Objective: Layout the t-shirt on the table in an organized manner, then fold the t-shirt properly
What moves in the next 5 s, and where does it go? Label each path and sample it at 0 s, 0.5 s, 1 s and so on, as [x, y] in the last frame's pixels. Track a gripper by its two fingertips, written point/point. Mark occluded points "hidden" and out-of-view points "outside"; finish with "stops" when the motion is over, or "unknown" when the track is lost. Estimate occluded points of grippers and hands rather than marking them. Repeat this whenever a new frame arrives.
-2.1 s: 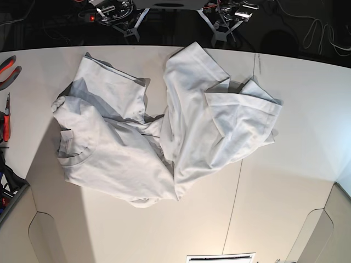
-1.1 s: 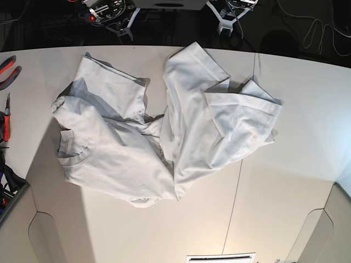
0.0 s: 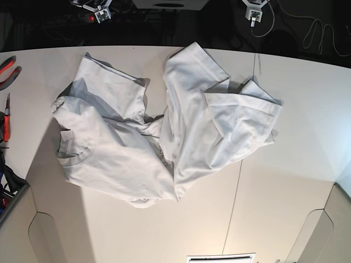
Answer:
robot's left gripper: [236, 3]/[236, 3] [249, 5]/[249, 5] [254, 14]/[253, 14] [257, 61]/[257, 61] [258, 90]/[258, 89] [258, 90]/[258, 89] [258, 89]/[258, 89] [258, 89]/[258, 89] [258, 89]/[258, 89] [258, 88]/[258, 88] [261, 87]/[256, 84]
robot's right gripper: [106, 8]/[106, 8] [98, 8]/[98, 8] [106, 3]/[105, 4] [109, 39]/[109, 39] [89, 89]/[89, 89] [88, 88]/[87, 88] [76, 82]/[63, 89] [90, 73]/[76, 78] [79, 79]/[65, 78] [88, 72]/[79, 68] [99, 66]/[99, 66]

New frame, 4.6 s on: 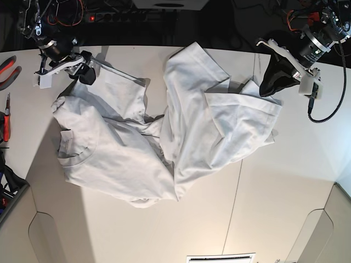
white t-shirt: [162, 127] [162, 128] [163, 128] [163, 129] [163, 133] [163, 136] [165, 140] [177, 145] [201, 167] [205, 193] [208, 196]
robot's left gripper: [258, 87]/[258, 87] [263, 89]/[249, 81] [204, 64]/[193, 49] [188, 47]/[181, 33] [194, 53]/[187, 39] [197, 55]/[196, 54] [237, 108]/[235, 107] [318, 149]/[316, 148] outside outside outside
robot's right gripper: [91, 73]/[81, 69] [99, 72]/[98, 72] [95, 81]/[95, 81] [95, 81]/[95, 81] [95, 81]/[94, 81] [95, 81]/[94, 81] [94, 106]/[93, 106] [74, 135]/[73, 136] [49, 216]/[48, 216] outside outside

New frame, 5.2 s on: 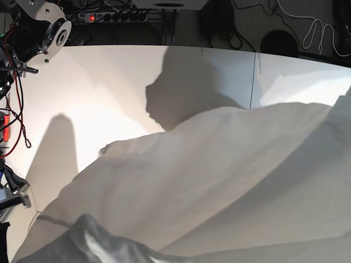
white t-shirt: [211, 192] [213, 193] [210, 195] [215, 196] [213, 198] [226, 204] [225, 206] [211, 197] [208, 173] [199, 170] [196, 162]
robot's left gripper: outside outside outside outside outside outside outside outside outside [317, 253]/[316, 253] [294, 250]/[281, 251]
robot's right gripper: outside outside outside outside outside outside outside outside outside [55, 251]/[55, 251] [81, 251]/[67, 248]

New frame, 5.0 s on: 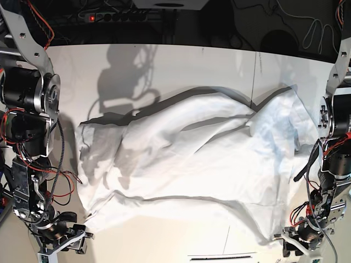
robot's left gripper: [294, 250]/[281, 251] [310, 228]/[298, 229] [289, 173]/[283, 178] [292, 121]/[283, 121] [290, 120]/[281, 120] [287, 120]/[278, 119] [287, 121]/[277, 121] stops
robot's right gripper: [81, 251]/[67, 248] [84, 237]/[75, 236] [79, 173]/[70, 176] [94, 90]/[86, 94] [116, 94]/[105, 100] [135, 102]/[123, 107] [152, 118]/[141, 122] [152, 130]/[152, 130] [153, 124]/[143, 130] [148, 113]/[135, 119] [150, 129]/[141, 133]

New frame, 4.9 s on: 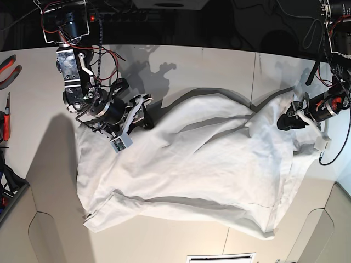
white t-shirt: [195, 161] [197, 163] [199, 161] [198, 158] [188, 149] [178, 141] [178, 139] [176, 137] [170, 138] [168, 143] [167, 148]
robot's left gripper: [287, 122]/[278, 122] [287, 122]/[278, 122] [286, 119]/[277, 119] [285, 119]/[285, 119] [288, 109]/[278, 109] [287, 94]/[280, 93] [272, 80]/[270, 79] [279, 98]/[279, 97] [288, 157]/[287, 157] [285, 223]/[284, 223] [262, 204]/[254, 201]
robot's right gripper: [148, 126]/[136, 132] [154, 139]/[153, 140] [151, 159]/[150, 159] [128, 141]/[128, 141] [116, 111]/[116, 112] [115, 96]/[115, 96] [115, 86]/[114, 86] [105, 79]/[105, 79] [104, 106]/[104, 107] [105, 115]/[105, 115] [114, 114]/[104, 122]

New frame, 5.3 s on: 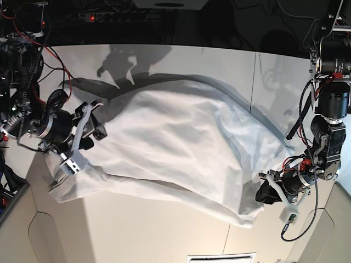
white t-shirt: [166, 148] [163, 147] [163, 147] [164, 148] [167, 151] [174, 155] [181, 159] [180, 163] stops
robot's left gripper: [263, 196]/[255, 193] [263, 194]/[255, 191] [263, 194]/[255, 191] [263, 194]/[255, 191] [263, 195]/[255, 192] [263, 194]/[255, 191] [263, 196]/[255, 193] [263, 196]/[255, 192] [263, 197]/[255, 194] [281, 210]/[273, 211] [255, 187]/[248, 188]
robot's right gripper: [102, 135]/[91, 143] [71, 99]/[62, 102] [66, 62]/[53, 65] [71, 83]/[59, 83] [96, 90]/[96, 90] [91, 151]/[91, 151] [93, 186]/[93, 186] [96, 205]/[95, 205] [103, 224]/[91, 226] [89, 167]/[71, 172] [104, 168]/[85, 171]

